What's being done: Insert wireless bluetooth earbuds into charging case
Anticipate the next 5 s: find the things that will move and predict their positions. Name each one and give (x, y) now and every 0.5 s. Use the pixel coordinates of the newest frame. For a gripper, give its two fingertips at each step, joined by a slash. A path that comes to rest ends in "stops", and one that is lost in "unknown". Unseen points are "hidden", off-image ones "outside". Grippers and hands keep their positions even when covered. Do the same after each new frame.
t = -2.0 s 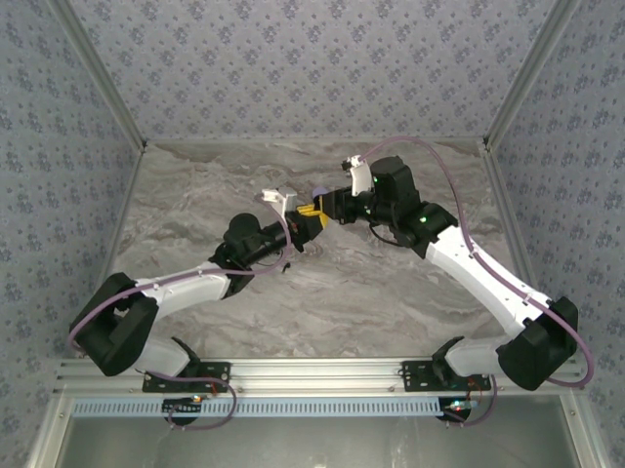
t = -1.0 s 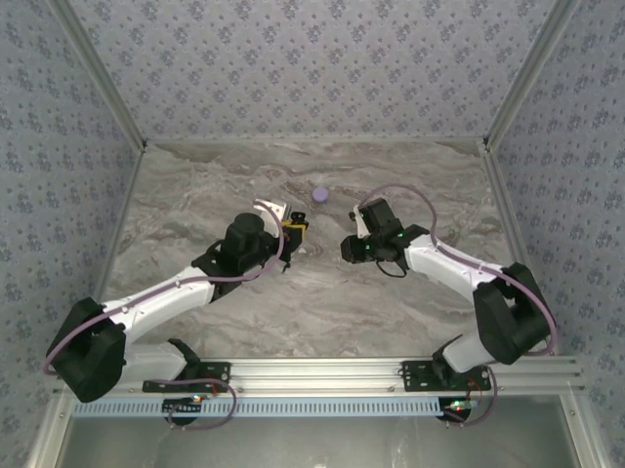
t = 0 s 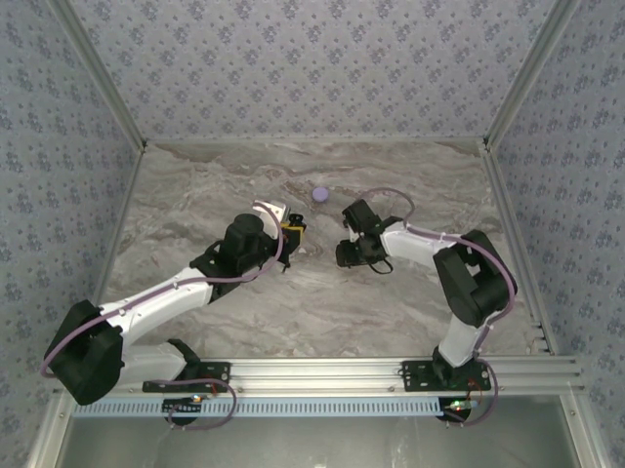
black round charging case: (297, 222) (297, 222) (296, 220) (296, 220) (296, 220) (301, 222) (307, 222) (311, 219) (318, 213) (320, 208) (320, 208)
black earbud: hidden (349, 262) (349, 263) (349, 263) (350, 263) (355, 263) hidden hidden (325, 207) stops
robot's left gripper: (295, 226)/(299, 228) (295, 226)/(299, 228) (294, 225)/(298, 226) (294, 225)/(298, 226) (294, 225)/(298, 226) (296, 226)/(300, 228) (306, 232)/(310, 233) (311, 224)/(315, 226) (320, 217)/(323, 220) (322, 212)/(325, 214) (323, 211)/(326, 213)
robot's right gripper: (341, 262)/(355, 260) (341, 258)/(353, 256) (342, 261)/(353, 260) (343, 262)/(352, 261) (345, 262)/(352, 261) (348, 261)/(354, 260) (350, 243)/(355, 244) (345, 211)/(350, 211) (329, 200)/(334, 199) (323, 199)/(328, 198) (322, 200)/(327, 199)

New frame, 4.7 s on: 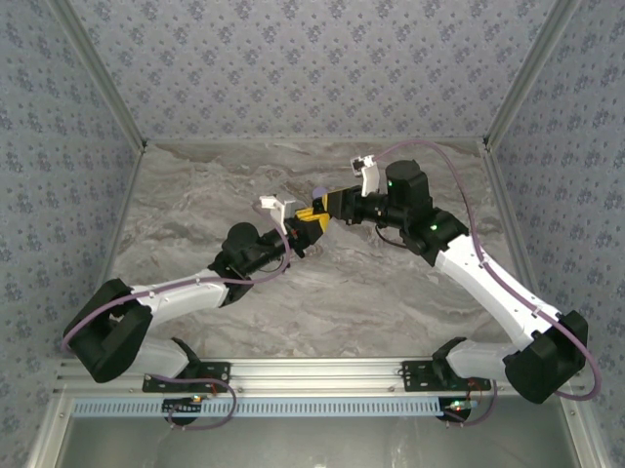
black earbud: (322, 206) (321, 206) (320, 206) (319, 205) (319, 205) (319, 205) (319, 206) (318, 207) (317, 208) (317, 208) (309, 208)
robot's right gripper: (322, 200)/(327, 198) (321, 200)/(326, 199) (321, 201)/(326, 199) (320, 201)/(325, 199) (320, 203)/(325, 201) (319, 207)/(327, 204) (320, 209)/(332, 204) (325, 209)/(335, 205) (327, 209)/(335, 206) (326, 211)/(333, 208) (324, 212)/(333, 209)

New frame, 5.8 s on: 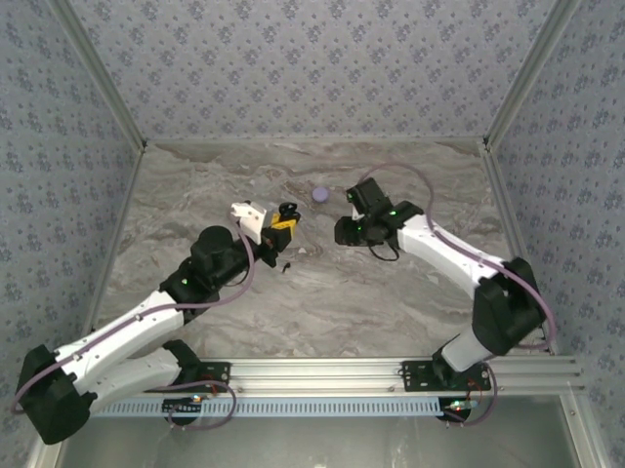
black earbud: (286, 267) (286, 267) (286, 267) (298, 266) (309, 266) (324, 265) (340, 265) stops
robot's right gripper: (338, 237)/(350, 238) (297, 253)/(308, 254) (283, 260)/(294, 261) (281, 267)/(291, 267) (289, 266)/(293, 266) (331, 262)/(335, 262) (337, 263)/(344, 262) (335, 262)/(347, 260) (332, 261)/(343, 257) stops

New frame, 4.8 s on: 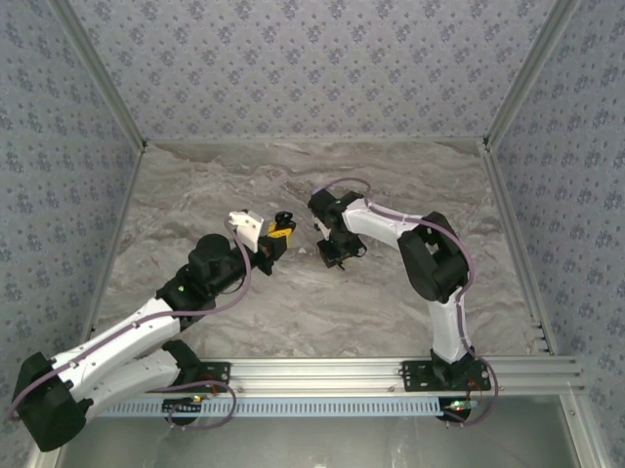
black round charging case: (285, 220) (286, 221) (286, 221) (291, 223) (299, 225) (308, 227) (317, 222) (323, 218) stops
black earbud: (281, 216) (282, 217) (282, 217) (287, 219) (295, 221) (304, 223) (313, 218) (319, 214) stops
black earbud: (341, 265) (341, 265) (342, 265) (344, 258) (345, 245) (347, 232) (339, 219) (333, 211) (329, 210) stops
robot's left gripper: (282, 226)/(286, 229) (283, 227)/(288, 229) (283, 227)/(288, 229) (284, 227)/(289, 230) (296, 233)/(300, 236) (306, 231)/(311, 233) (317, 226)/(320, 228) (323, 224)/(326, 226) (324, 220)/(328, 222) stops
robot's right gripper: (331, 265)/(341, 260) (334, 266)/(342, 263) (337, 265)/(342, 263) (338, 264)/(342, 263) (349, 255)/(352, 256) (345, 227)/(348, 228) (341, 207)/(343, 207) (330, 205)/(333, 205) (328, 206)/(330, 205) stops

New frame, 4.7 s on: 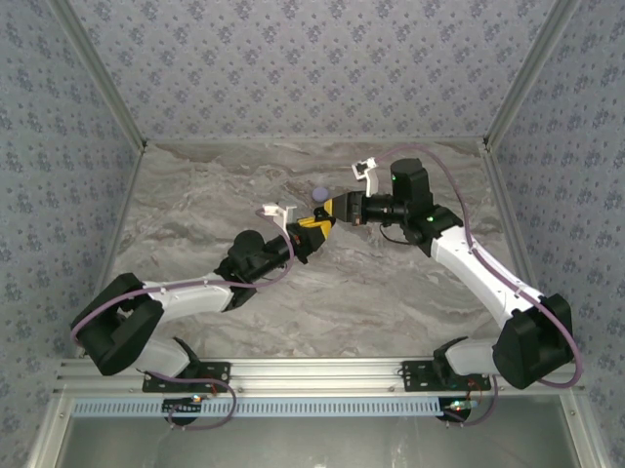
black round charging case: (324, 215) (323, 215) (323, 215) (323, 215) (321, 215) (320, 215) (324, 221) (332, 228) (334, 230) (334, 229) (329, 224)
black earbud: (320, 212) (319, 212) (319, 212) (319, 212) (317, 212) (316, 212) (321, 217) (329, 223) hidden hidden hidden
black earbud: (326, 210) (326, 210) (326, 210) (326, 211) (324, 212) (324, 212) (328, 218) (336, 226) hidden hidden hidden
robot's left gripper: (324, 219)/(327, 221) (324, 218)/(327, 220) (323, 218)/(326, 220) (323, 219)/(326, 220) (323, 218)/(326, 220) (321, 219)/(324, 221) (320, 226)/(323, 229) (331, 234)/(333, 238) (337, 234)/(339, 238) (335, 231)/(337, 235) (326, 226)/(329, 228)
robot's right gripper: (325, 207)/(328, 207) (325, 206)/(328, 206) (325, 207)/(328, 207) (326, 209)/(329, 209) (326, 213)/(331, 212) (328, 216)/(340, 213) (349, 209)/(359, 207) (343, 219)/(346, 219) (332, 226)/(335, 226) (335, 224)/(337, 223) (351, 219)/(356, 219)

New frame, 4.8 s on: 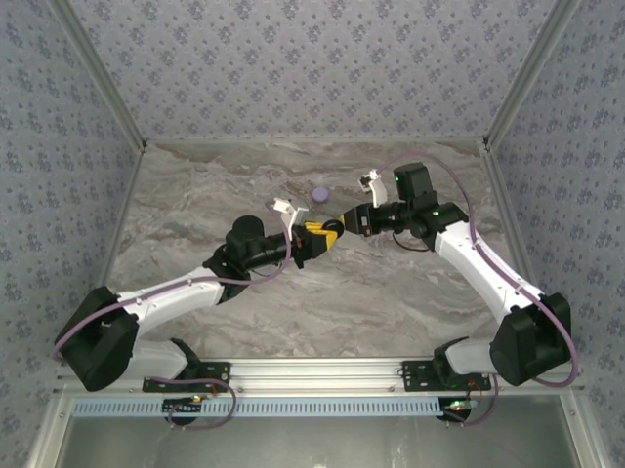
black round charging case: (333, 228) (323, 223) (322, 238) (323, 245) stops
robot's left gripper: (331, 229)/(334, 232) (316, 220)/(321, 221) (319, 240)/(323, 240) (323, 246)/(327, 245) (314, 248)/(330, 244) (280, 227)/(304, 227) (218, 224)/(246, 222) (177, 228)/(213, 225) (177, 226)/(213, 226) (182, 225)/(215, 225) (179, 222)/(212, 220)
robot's right gripper: (339, 223)/(343, 222) (367, 220)/(373, 220) (371, 228)/(378, 228) (372, 232)/(379, 233) (372, 233)/(381, 233) (395, 232)/(409, 232) (429, 238)/(449, 240) (439, 239)/(461, 243) (433, 230)/(455, 233) (428, 227)/(449, 228) (411, 228)/(442, 227)

